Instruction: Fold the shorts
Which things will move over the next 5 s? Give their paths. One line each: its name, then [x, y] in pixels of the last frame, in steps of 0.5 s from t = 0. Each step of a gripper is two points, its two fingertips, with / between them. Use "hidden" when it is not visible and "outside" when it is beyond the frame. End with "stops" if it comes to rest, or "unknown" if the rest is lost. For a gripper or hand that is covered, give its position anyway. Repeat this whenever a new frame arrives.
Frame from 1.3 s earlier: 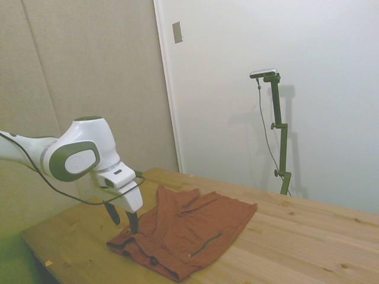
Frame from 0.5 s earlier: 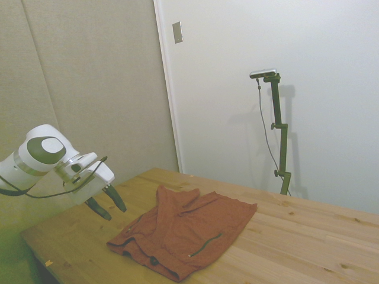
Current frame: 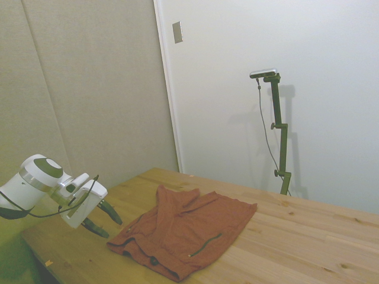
rust-red shorts: [184, 230] [184, 229] [185, 229] [185, 229] [185, 229] [184, 228] [184, 228] [183, 226] [187, 227] [191, 230] [193, 231]
gripper: [119, 223]/[107, 235] [126, 226]/[115, 239] [136, 228]/[125, 240] [137, 232]/[129, 240] [134, 234]/[132, 237] [132, 233]/[132, 233] [127, 214]/[127, 214] [132, 194]/[132, 194] [154, 204]/[154, 204] [175, 232]/[175, 232] [192, 262]/[192, 261]

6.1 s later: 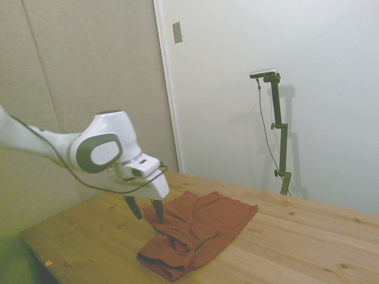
gripper: [162, 221]/[144, 217] [155, 206]/[139, 216] [152, 204]/[140, 218] [156, 205]/[144, 219] [165, 203]/[154, 217] [162, 209]/[155, 217] [161, 213]/[158, 216] [169, 188]/[169, 188] [206, 177]/[206, 177] [225, 189]/[225, 189] [229, 202]/[229, 202]

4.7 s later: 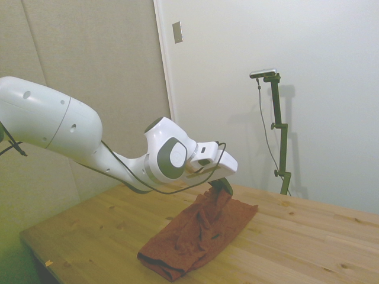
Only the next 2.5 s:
gripper: [231, 193]/[231, 193] [247, 201]/[246, 200] [258, 197]/[246, 194] [237, 193]/[218, 185] [167, 207]/[148, 193] [112, 232]/[96, 214]

